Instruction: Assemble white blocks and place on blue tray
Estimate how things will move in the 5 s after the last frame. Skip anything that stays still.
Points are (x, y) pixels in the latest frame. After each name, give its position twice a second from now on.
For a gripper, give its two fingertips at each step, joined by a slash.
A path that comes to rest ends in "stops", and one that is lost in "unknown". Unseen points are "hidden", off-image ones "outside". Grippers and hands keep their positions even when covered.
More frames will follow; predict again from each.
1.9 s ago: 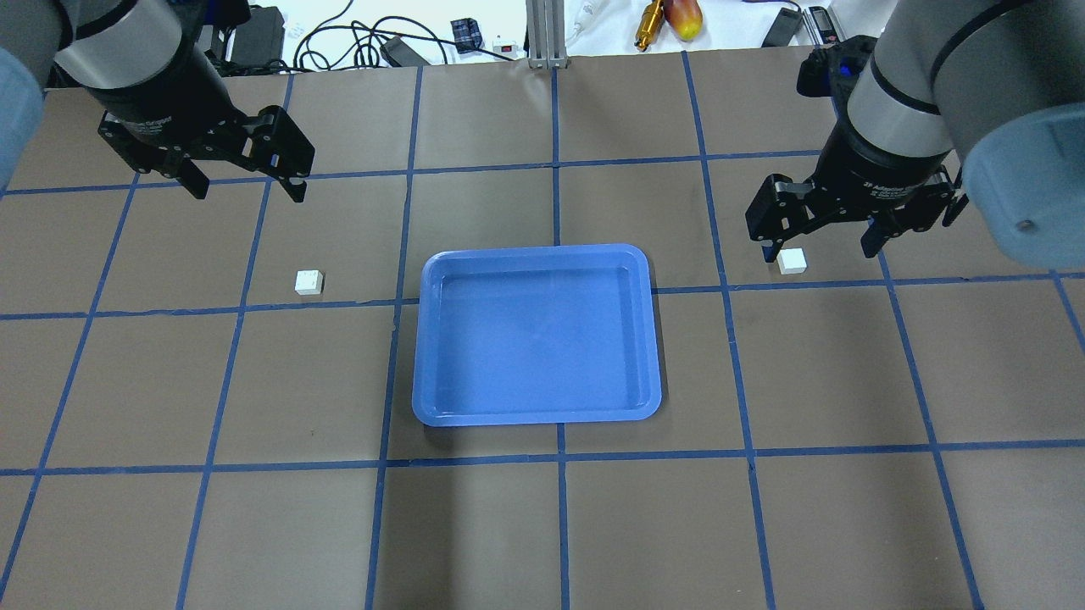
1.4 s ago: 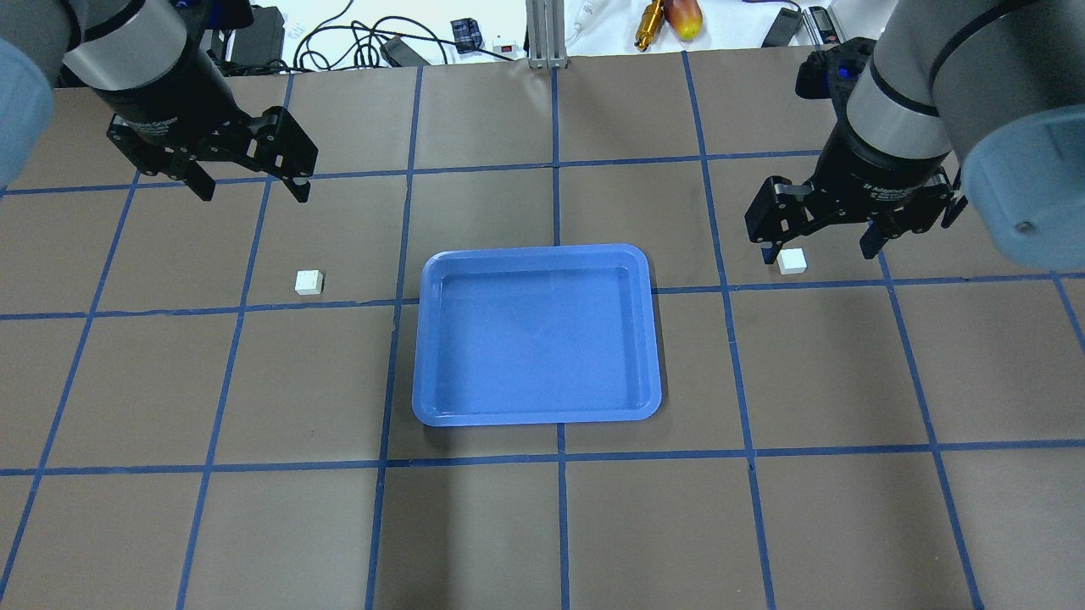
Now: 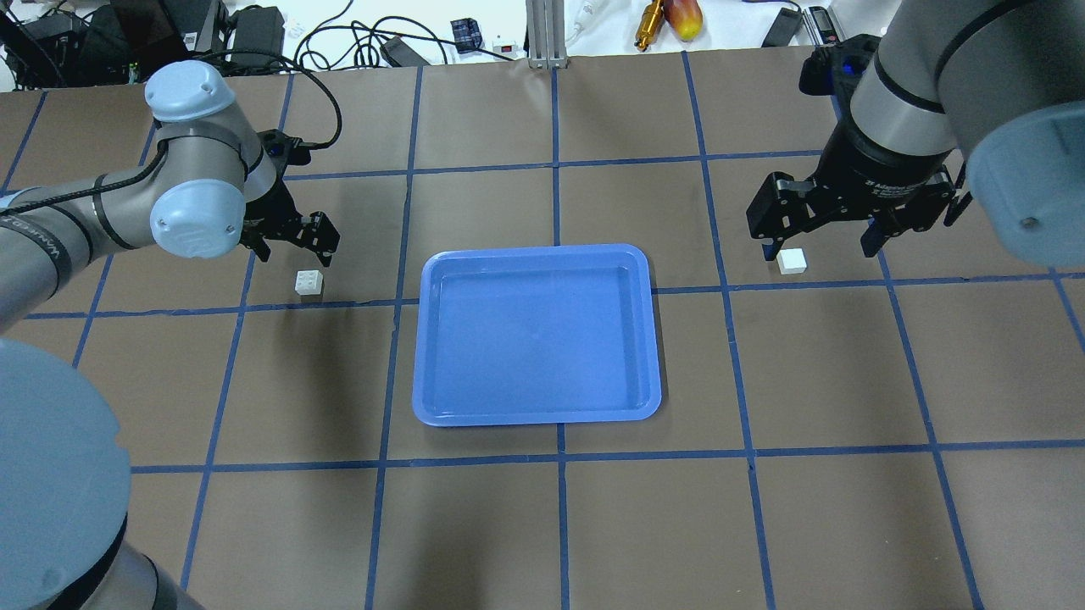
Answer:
small white block: (309, 283) (309, 283) (309, 283) (307, 281) (323, 268) (399, 267) (473, 282) (511, 310) (529, 329) (527, 337) (526, 339)
robot's left gripper: (270, 257)/(326, 262) (281, 275)/(335, 279) (285, 279)/(336, 282) (301, 282)/(324, 283) (310, 265)/(331, 266) (379, 258)/(401, 257) (471, 288)/(494, 285) (514, 320)/(538, 318) (519, 330)/(542, 329) (518, 339)/(542, 337) (507, 332)/(554, 329)
robot's right gripper: (769, 253)/(859, 251) (804, 251)/(889, 240) (848, 239)/(913, 214) (871, 241)/(898, 197) (852, 237)/(857, 187) (830, 255)/(821, 204) (819, 277)/(808, 229) (813, 285)/(798, 237) (809, 290)/(792, 244) (804, 291)/(789, 250) (797, 275)/(791, 257)

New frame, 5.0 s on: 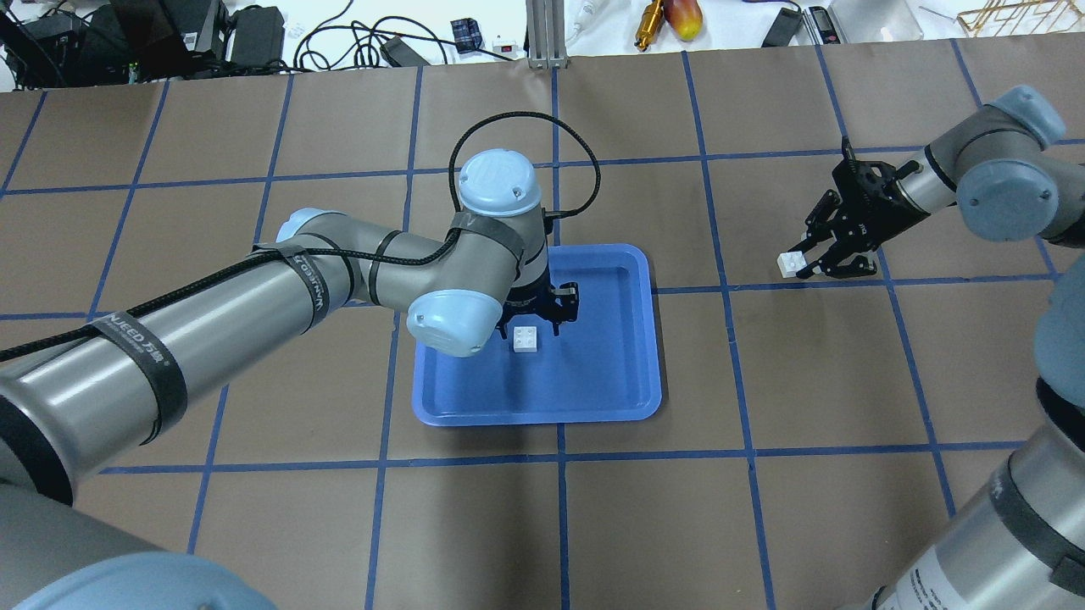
small white block: (792, 264) (765, 253) (727, 256) (669, 286) (620, 308) (591, 318) (577, 327) (570, 333) stops
robot's left gripper: (507, 334)/(554, 331) (470, 298)/(519, 295) (475, 324)/(489, 323) (489, 340)/(489, 340) (502, 339)/(502, 339) (511, 342)/(512, 342) (520, 346)/(520, 346) stops
robot's right gripper: (797, 276)/(790, 257) (790, 260)/(784, 241) (733, 273)/(729, 253) (668, 303)/(667, 281) (620, 321)/(620, 299) (593, 330)/(592, 308) (579, 340)/(578, 318) (572, 347)/(570, 325) stops

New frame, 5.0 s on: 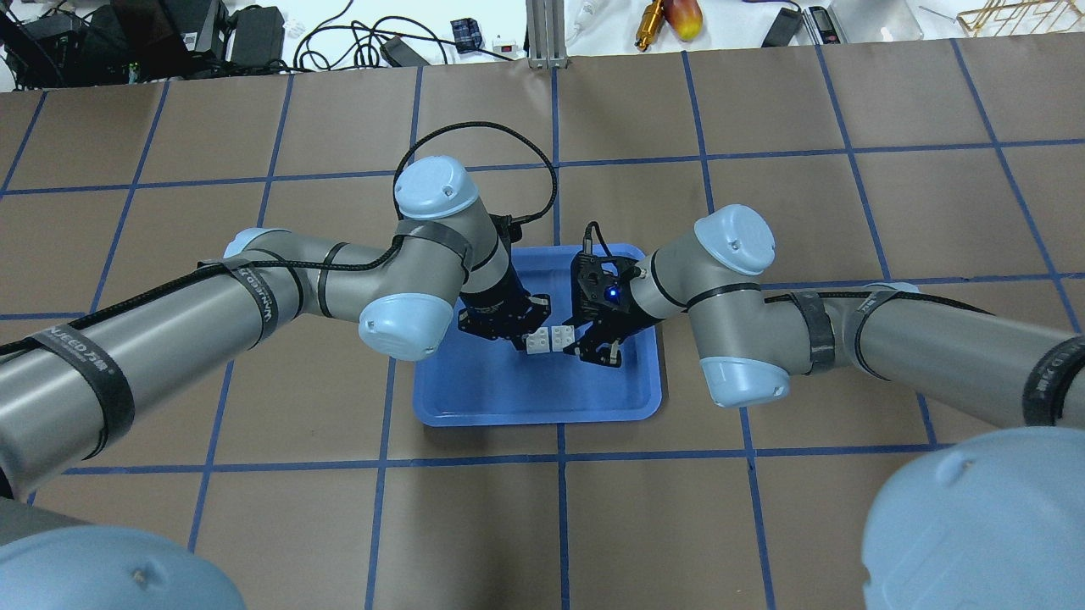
robot's left gripper: (522, 346)/(523, 346) (522, 346)/(523, 346) (522, 346)/(523, 346) (523, 346)/(524, 346) (525, 346)/(525, 346) (507, 314)/(508, 314) (427, 266)/(435, 265) (332, 230)/(350, 229) (271, 211)/(341, 210) (267, 211)/(353, 213) (262, 218)/(349, 221)
robot's right gripper: (565, 350)/(565, 328) (562, 353)/(561, 332) (563, 362)/(565, 320) (573, 337)/(593, 286) (627, 295)/(680, 269) (703, 225)/(777, 226) (760, 211)/(851, 217) (764, 208)/(858, 221) stops

